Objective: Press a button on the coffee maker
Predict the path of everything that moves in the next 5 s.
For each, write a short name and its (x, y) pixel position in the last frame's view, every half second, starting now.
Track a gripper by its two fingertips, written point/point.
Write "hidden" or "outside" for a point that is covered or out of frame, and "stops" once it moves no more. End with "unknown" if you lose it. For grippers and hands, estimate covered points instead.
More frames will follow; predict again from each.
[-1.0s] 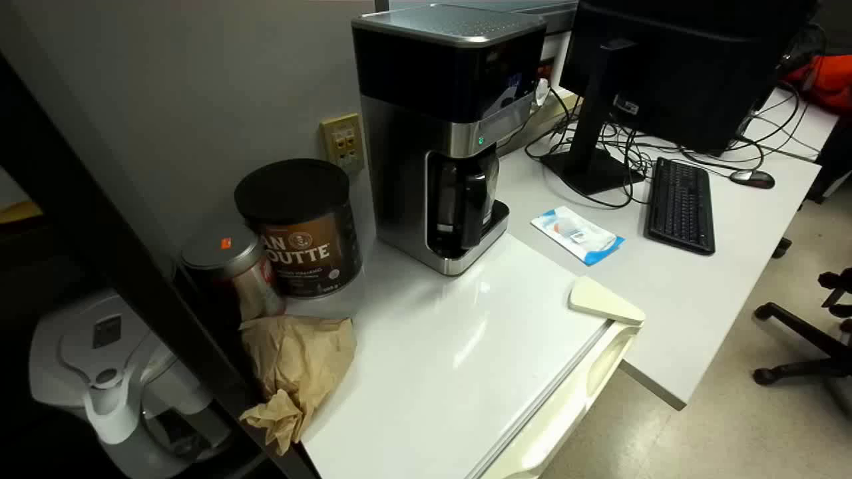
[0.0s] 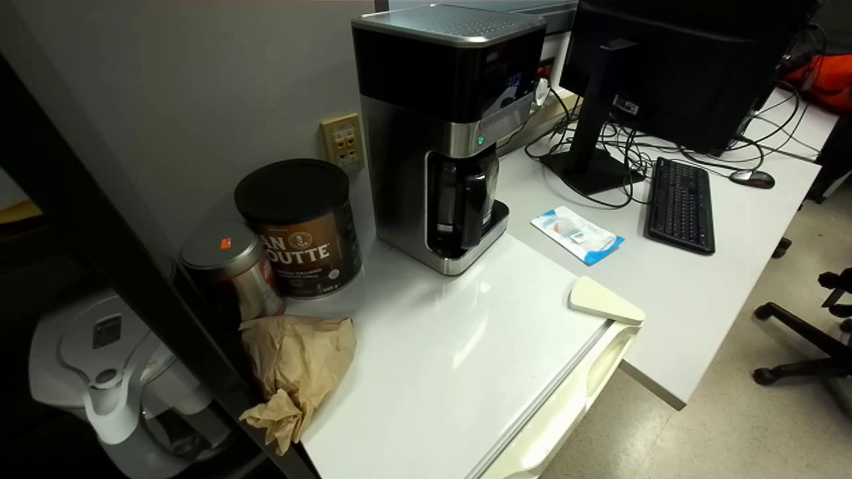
black robot gripper: outside outside (763, 44)/(759, 41) (667, 50)/(663, 46) (593, 74)/(589, 70) (549, 89)/(545, 85) (527, 105)/(523, 101) (524, 113)/(520, 109) (531, 112)/(527, 108) (577, 97)/(573, 93) (624, 82)/(620, 79)

